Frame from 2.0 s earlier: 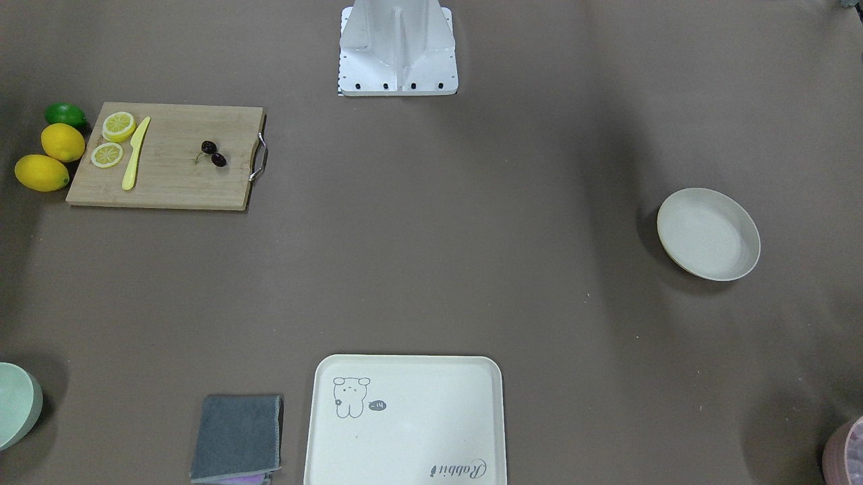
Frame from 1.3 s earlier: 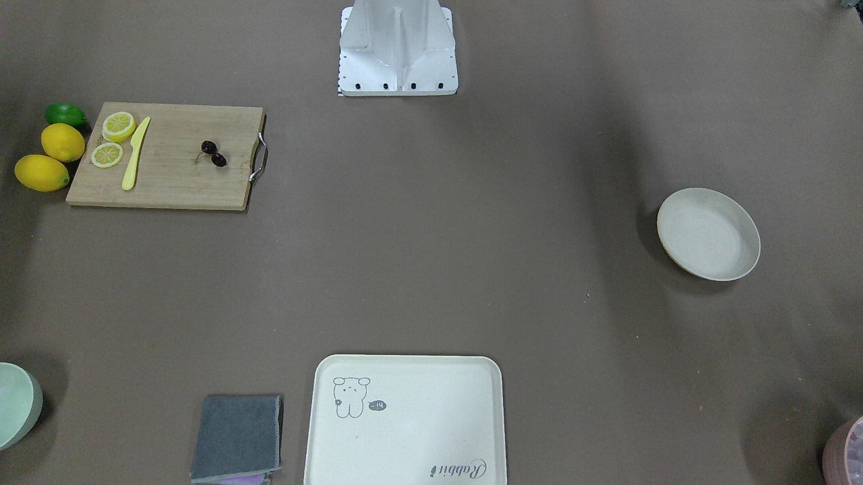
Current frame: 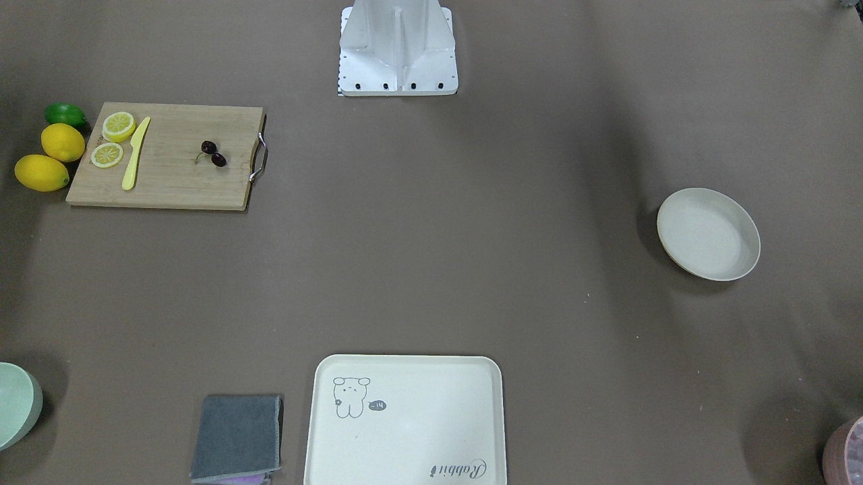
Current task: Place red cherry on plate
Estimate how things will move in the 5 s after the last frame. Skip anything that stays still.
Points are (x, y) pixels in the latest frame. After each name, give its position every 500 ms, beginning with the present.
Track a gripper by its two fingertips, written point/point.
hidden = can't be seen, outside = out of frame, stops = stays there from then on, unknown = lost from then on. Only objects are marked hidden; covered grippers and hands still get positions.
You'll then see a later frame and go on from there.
round white plate: (708, 234) (708, 234) (708, 234) (708, 234) (708, 234) (708, 234) (707, 234) (707, 233) (704, 232) (699, 230) (686, 228)
robot's left gripper: outside outside outside outside outside/(855, 201) (840, 241)/(798, 229) (781, 242)/(743, 230) (756, 238)/(720, 227) (743, 230)/(726, 224) (745, 229)/(743, 228) (740, 231)/(739, 230)

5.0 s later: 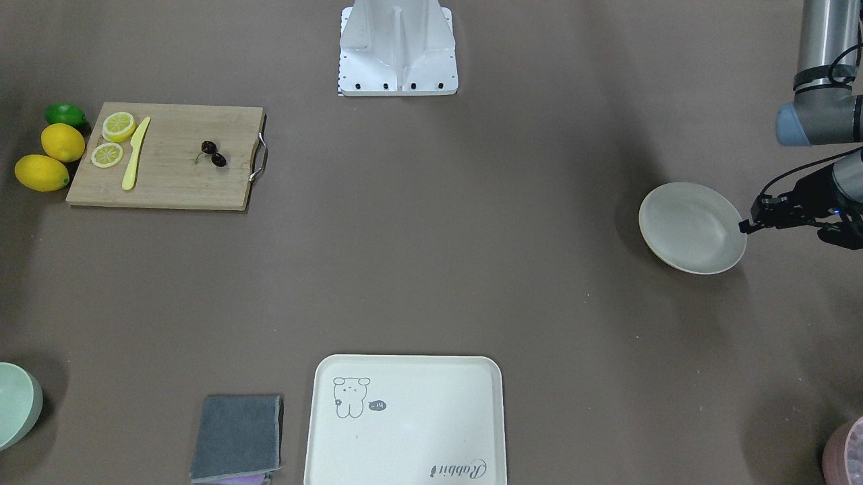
round white plate: (693, 228) (605, 230) (517, 233) (430, 235) (416, 238) stops
robot's left gripper: (741, 230)/(740, 230) (718, 244)/(717, 244) (597, 240)/(596, 240) (478, 226)/(477, 226) (461, 222)/(456, 222) (489, 228)/(460, 228) (566, 256)/(524, 250) (624, 276)/(578, 267) (638, 280)/(590, 270) (643, 279)/(595, 270) (646, 278)/(599, 269)
robot's right gripper: outside outside outside outside outside outside (162, 179)/(109, 186) (225, 152)/(177, 168) (221, 141)/(180, 162) (227, 147)/(192, 165) (227, 159)/(218, 164)

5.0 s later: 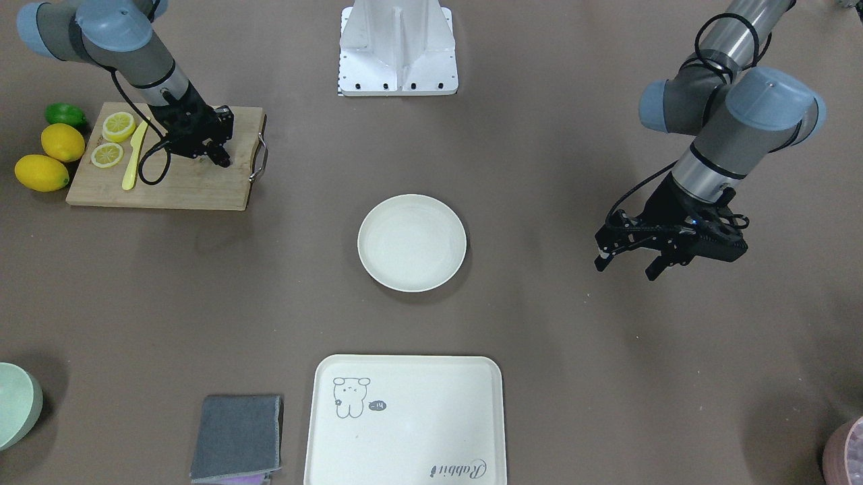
pair of dark red cherries: (213, 154) (253, 168) (292, 182) (329, 198) (362, 216) (394, 234) stops
robot's left gripper: (646, 278)/(598, 269) (674, 282)/(624, 274) (758, 282)/(703, 273) outside/(826, 261) outside outside outside outside outside stops
robot's right gripper: (226, 159)/(218, 163) (227, 165)/(218, 170) (275, 178)/(266, 183) (357, 212)/(347, 216) (401, 235)/(391, 239) (426, 228)/(393, 237) (374, 240)/(321, 247) (163, 267)/(101, 277) outside outside outside

